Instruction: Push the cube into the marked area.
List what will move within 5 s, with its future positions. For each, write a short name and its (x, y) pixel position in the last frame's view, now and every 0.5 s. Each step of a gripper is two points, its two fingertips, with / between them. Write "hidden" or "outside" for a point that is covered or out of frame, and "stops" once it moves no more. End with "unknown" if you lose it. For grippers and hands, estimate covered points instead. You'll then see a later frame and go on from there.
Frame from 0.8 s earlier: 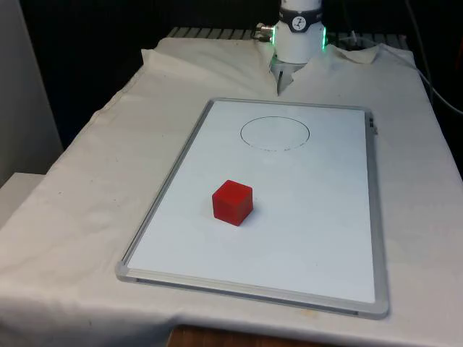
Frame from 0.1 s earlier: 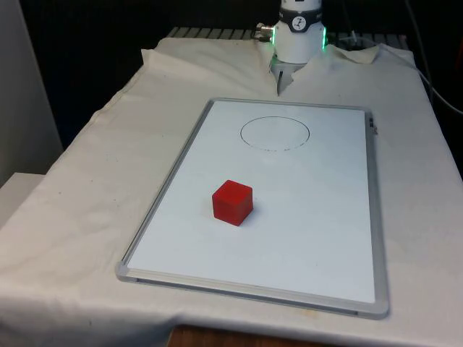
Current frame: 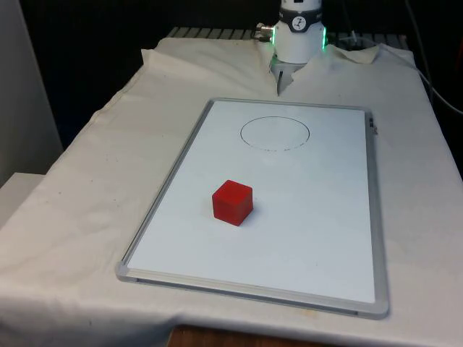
red cube: (232, 202) (232, 202) (232, 202) (232, 202) (232, 202) (232, 202) (232, 202) (233, 201) (240, 193) (250, 179) (254, 164)
black robot gripper: (297, 1)/(301, 1) (285, 31)/(291, 31) (270, 75)/(275, 75) (253, 118)/(258, 118) (235, 158)/(240, 158) (220, 195)/(225, 195) (214, 220)/(220, 220) (216, 223)/(221, 223) (223, 204)/(228, 204) (239, 194)/(244, 193) (245, 182)/(250, 182)

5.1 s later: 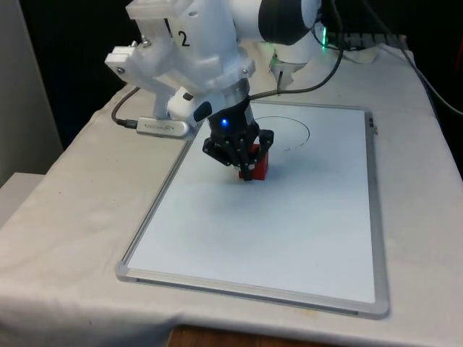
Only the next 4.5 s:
red cube: (254, 161) (255, 147) (259, 136) (266, 131) (271, 130) (274, 130) (277, 130) stops
black robot gripper: (246, 180)/(250, 179) (241, 161)/(246, 161) (241, 145)/(245, 144) (249, 132)/(253, 131) (255, 124)/(259, 123) (255, 117)/(259, 115) (255, 109)/(259, 108) (254, 105)/(257, 103) (250, 102)/(255, 100) (247, 99)/(252, 98)

